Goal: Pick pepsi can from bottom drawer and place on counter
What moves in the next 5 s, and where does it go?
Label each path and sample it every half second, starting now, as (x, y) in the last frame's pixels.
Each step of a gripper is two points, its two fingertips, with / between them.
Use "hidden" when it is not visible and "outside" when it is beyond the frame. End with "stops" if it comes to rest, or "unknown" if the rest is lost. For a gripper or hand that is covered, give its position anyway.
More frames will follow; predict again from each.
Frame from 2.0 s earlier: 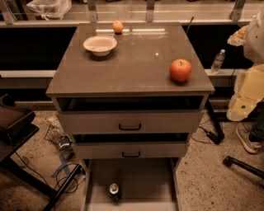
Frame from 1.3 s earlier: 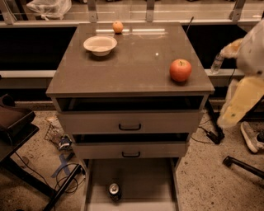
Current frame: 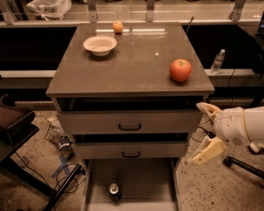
robot gripper: (197, 105)/(189, 162) (189, 122)/(174, 174) (174, 141)/(153, 188) (164, 146)/(144, 190) (156, 154)/(137, 195) (149, 159)/(134, 199) (142, 163)/(132, 204) (135, 168)/(128, 208) (127, 173)/(123, 209) (120, 175)/(116, 209) (112, 180)/(109, 205)

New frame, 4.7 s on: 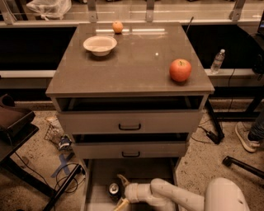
blue pepsi can: (115, 192) (114, 193) (116, 191) (119, 189) (123, 186) (128, 184) (131, 184) (131, 181) (130, 171) (127, 144) (123, 118)
robot gripper: (118, 175)/(113, 209) (110, 182)/(108, 202) (110, 183)/(108, 196) (113, 180)/(111, 193) (117, 177)/(114, 190) (123, 173)/(119, 187) (126, 172)/(120, 187) (126, 168)/(120, 183) (125, 157)/(118, 171) (122, 130)/(113, 142) (119, 102)/(109, 114)

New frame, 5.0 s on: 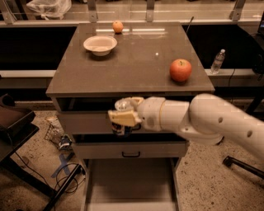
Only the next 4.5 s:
blue pepsi can: (123, 118) (122, 109) (120, 102) (114, 83) (104, 69) (98, 62) (103, 63) (102, 64) stops
robot gripper: (119, 102)/(109, 114) (118, 92)/(106, 104) (115, 85)/(104, 97) (108, 65)/(97, 76) (98, 52)/(87, 62) (92, 45)/(82, 55) (97, 48)/(87, 57) (95, 48)/(86, 58) (93, 48)/(84, 59) (92, 48)/(82, 60)

